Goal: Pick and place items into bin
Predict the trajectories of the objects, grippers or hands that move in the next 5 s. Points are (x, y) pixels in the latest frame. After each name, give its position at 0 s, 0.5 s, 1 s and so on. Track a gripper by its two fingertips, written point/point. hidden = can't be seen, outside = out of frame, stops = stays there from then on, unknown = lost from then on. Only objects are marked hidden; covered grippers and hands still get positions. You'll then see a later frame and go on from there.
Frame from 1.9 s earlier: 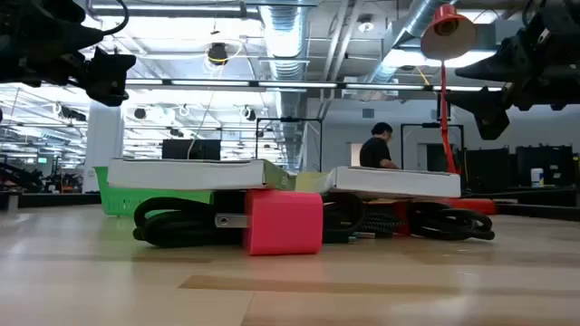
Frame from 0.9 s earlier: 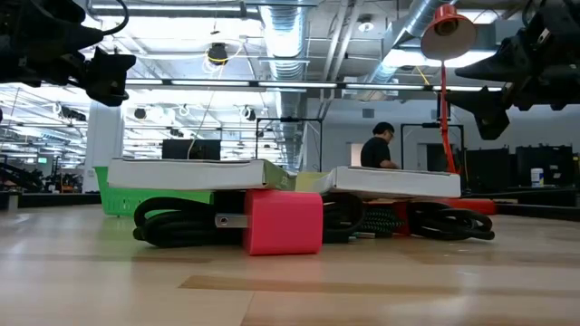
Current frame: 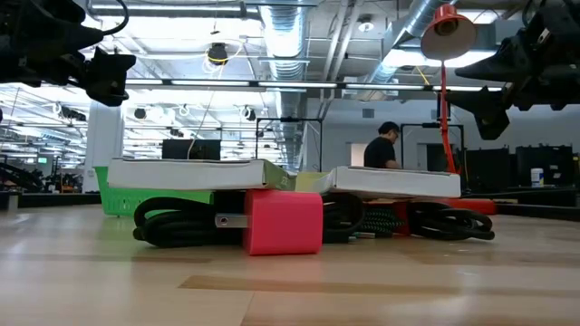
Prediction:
robot's right gripper: (454, 77)/(444, 99) (454, 77)/(444, 99) (454, 77)/(444, 99) (454, 77)/(444, 99) (454, 77)/(444, 99) (454, 77)/(444, 99) (454, 77)/(444, 99) (454, 76)/(444, 98) (454, 33)/(445, 55) (473, 7)/(468, 31) outside

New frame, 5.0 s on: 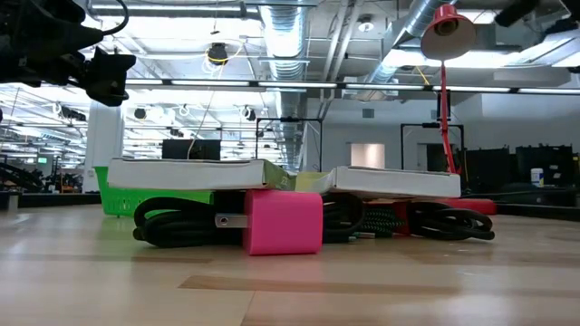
robot's right gripper: outside outside outside outside/(535, 8) outside/(566, 58) outside/(523, 110) (558, 186)/(508, 125) (509, 206)/(472, 146) (499, 211)/(460, 150) (474, 216)/(437, 159) (446, 216)/(414, 163)

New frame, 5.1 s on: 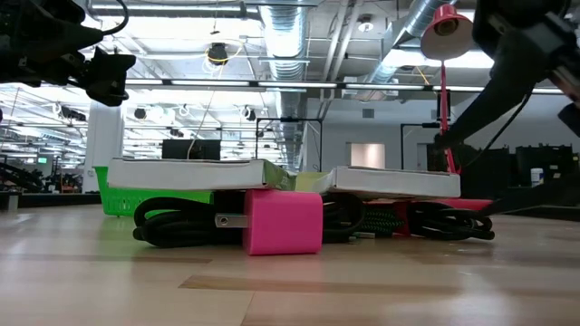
white flat box with adapter picture: (388, 183) (388, 183) (387, 182) (385, 181) (380, 179) (370, 168) (339, 132) (351, 111) (362, 91) (365, 98) (360, 132)
robot's right gripper: (440, 214)/(408, 162) (420, 217)/(391, 168) (412, 221)/(383, 174) (406, 216)/(382, 177) (394, 197)/(390, 189) (384, 179)/(381, 172) (356, 124)/(354, 118) (358, 103)/(357, 98) (376, 73)/(376, 70) (374, 77)/(375, 77) (364, 111)/(365, 111)

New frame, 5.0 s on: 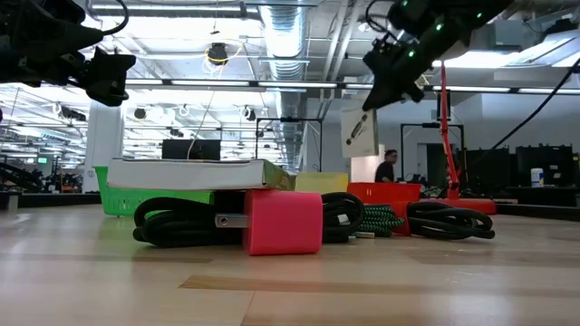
white flat box with adapter picture: (360, 132) (355, 158) (361, 156) (365, 159) (369, 163) (378, 174) (387, 186) stops
robot's left gripper: (131, 61)/(103, 40) (131, 61)/(103, 40) (131, 61)/(103, 40) (131, 61)/(103, 40) (131, 61)/(103, 40) (131, 60)/(103, 40) (131, 61)/(103, 40) (131, 61)/(103, 40) (131, 61)/(103, 40) (146, 72)/(129, 56) (147, 69)/(130, 53)
robot's right gripper: (364, 111)/(365, 111) (357, 137)/(358, 137) (362, 136)/(364, 136) (364, 138)/(368, 138) (365, 140)/(370, 140) (362, 132)/(372, 131) (388, 79)/(391, 78) (448, 52)/(438, 57) (428, 40)/(418, 48) (421, 49)/(411, 54) (415, 53)/(407, 61)

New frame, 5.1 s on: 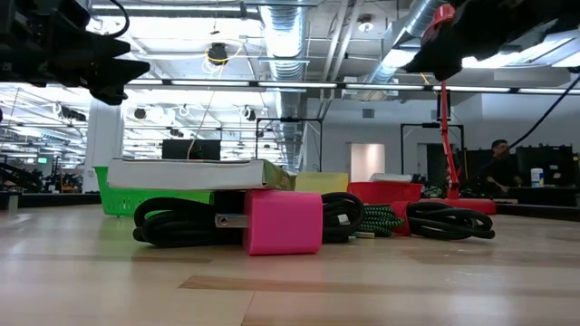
robot's left gripper: (147, 68)/(130, 52) (150, 64)/(135, 49) (152, 68)/(141, 51) (148, 55)/(129, 42) (168, 58)/(151, 56) (169, 62)/(140, 63) (158, 95)/(123, 116) (156, 110)/(104, 152) (143, 135)/(89, 177) (140, 170)/(88, 221) (157, 154)/(117, 205)
robot's right gripper: (412, 63)/(404, 69) (371, 67)/(368, 77) (345, 16)/(347, 29) (345, 9)/(346, 23) (350, 4)/(350, 19) (356, 1)/(356, 15) outside/(362, 5) outside outside stops

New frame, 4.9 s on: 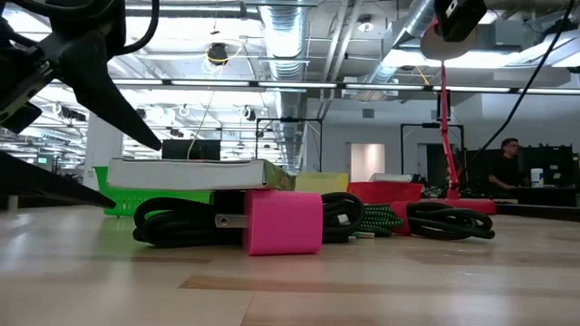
white card reader box: (199, 175) (199, 175) (199, 175) (199, 175) (205, 172) (212, 169) (214, 151) (239, 76) (270, 21) (299, 7) (308, 12)
robot's left gripper: (157, 154)/(118, 204) (161, 152)/(118, 205) (173, 156)/(130, 208) (186, 154)/(144, 206) (189, 154)/(147, 206) (173, 175)/(161, 190) (164, 160)/(164, 161) (192, 86)/(192, 86) (230, 18)/(230, 19) (259, 10)/(259, 10) (265, 17)/(265, 17)
robot's right gripper: outside outside outside outside outside outside outside outside (367, 10)/(368, 34) outside/(369, 34) (362, 6)/(364, 54)

